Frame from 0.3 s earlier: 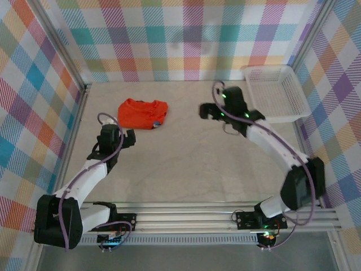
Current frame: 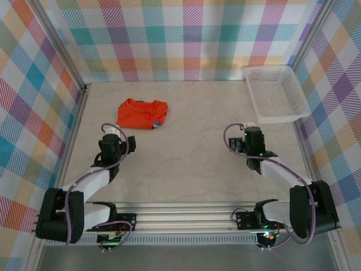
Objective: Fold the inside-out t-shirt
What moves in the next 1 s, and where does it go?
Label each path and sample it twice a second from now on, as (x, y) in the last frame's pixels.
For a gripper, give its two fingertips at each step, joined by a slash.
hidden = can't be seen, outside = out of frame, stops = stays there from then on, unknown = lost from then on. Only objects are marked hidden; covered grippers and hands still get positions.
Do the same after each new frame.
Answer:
robot's right gripper: (234, 139)/(254, 137) (241, 132)/(260, 132) (238, 130)/(257, 130)

